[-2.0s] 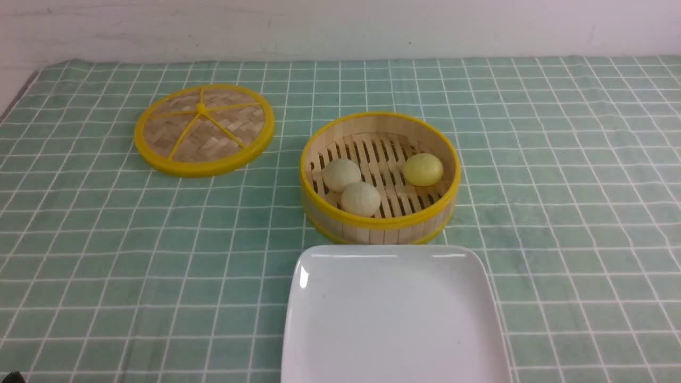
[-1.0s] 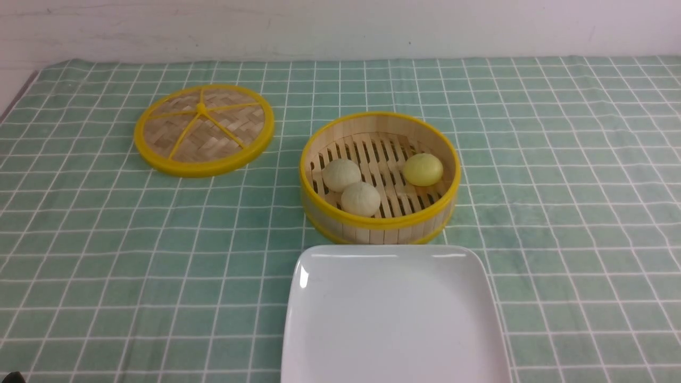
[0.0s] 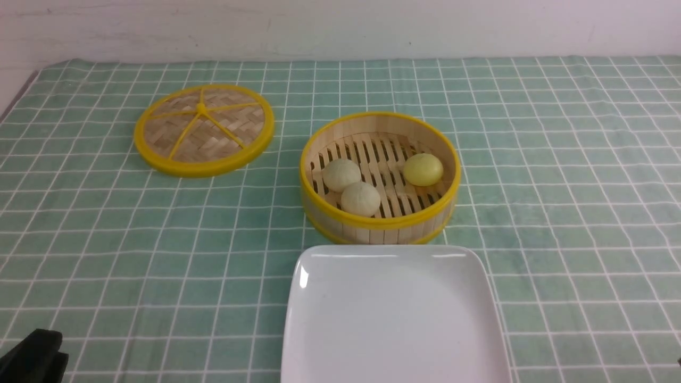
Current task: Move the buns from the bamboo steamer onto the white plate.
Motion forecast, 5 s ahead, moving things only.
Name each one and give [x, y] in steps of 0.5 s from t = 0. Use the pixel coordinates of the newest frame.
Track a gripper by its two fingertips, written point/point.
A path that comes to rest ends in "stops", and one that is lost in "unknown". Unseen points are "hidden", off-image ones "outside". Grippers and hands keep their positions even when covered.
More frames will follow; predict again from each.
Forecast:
yellow bun: [424, 169] [424, 169] [424, 169] [424, 169] [424, 169] [426, 175] [464, 188] [445, 290] [439, 316] stops
robot's left gripper: [52, 359]/[48, 341] [46, 332]/[48, 326] outside outside outside outside outside outside outside [128, 239]/[138, 233] [366, 215]/[387, 212]
robot's right gripper: outside outside [605, 306]/[606, 306] [429, 255]/[431, 255] [409, 162]/[429, 155] [415, 172]/[426, 167] [471, 145]/[473, 144] [427, 304]/[440, 296] [485, 251]/[509, 235] outside outside

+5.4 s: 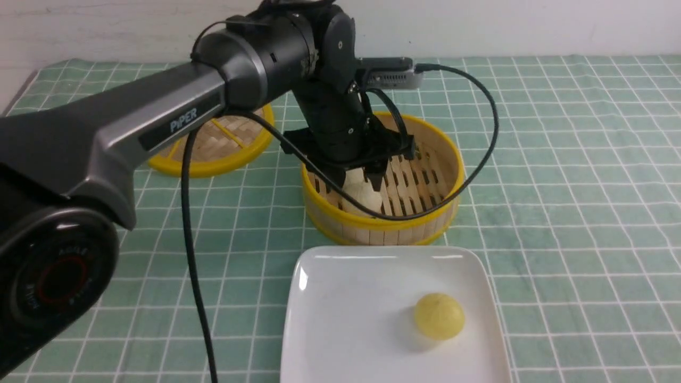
white bun: [361, 199] [364, 199] [331, 149] [342, 275] [334, 312] [336, 309] [337, 309] [337, 309] [337, 309] hidden hidden
white bun: [343, 174] hidden [343, 174] hidden hidden [343, 174] [345, 177] [330, 180] [271, 149] [326, 373] hidden
robot's left gripper: [347, 183]/[381, 186] [350, 198]/[369, 201] [326, 134]/[329, 135] [347, 290]/[353, 292] [338, 233]/[376, 245] [327, 137]/[329, 137] [321, 167]/[350, 168] [337, 171]/[339, 172] [275, 133]/[277, 134] [332, 352]/[335, 353] [392, 278]/[397, 279]

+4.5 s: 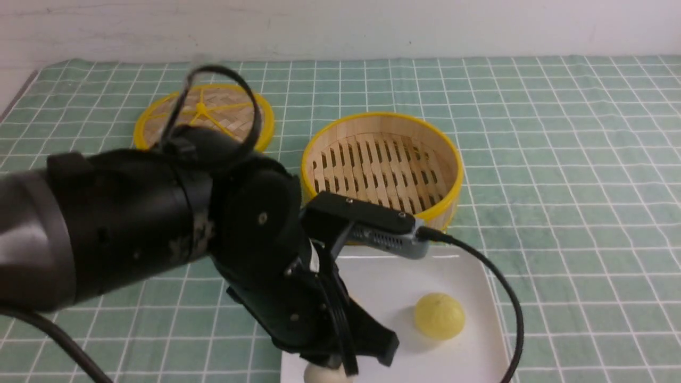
white bun: [326, 373] hidden hidden [386, 303] stops
robot's left gripper: [332, 352]/[335, 353] [392, 278]/[397, 279] [392, 281]/[420, 289] [388, 230]/[414, 239] [364, 222]/[365, 222] [355, 235]/[355, 235] [351, 238]/[353, 239] [332, 249]/[335, 250] [316, 194]/[320, 195] [98, 159]/[104, 160] [60, 237]/[64, 238]

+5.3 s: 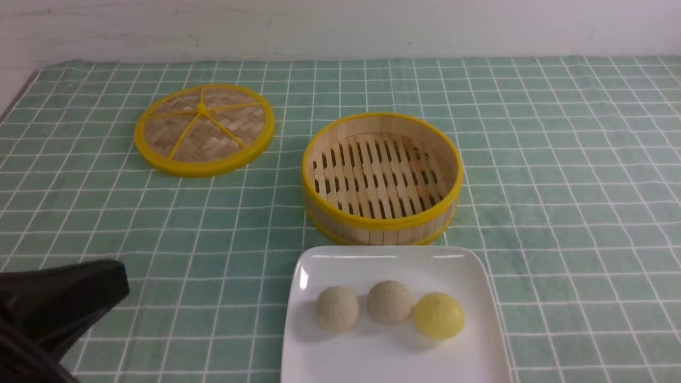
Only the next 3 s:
robot's left gripper: [113, 272]/[118, 274] [123, 317]/[129, 319] [30, 339]/[38, 338] outside outside outside outside

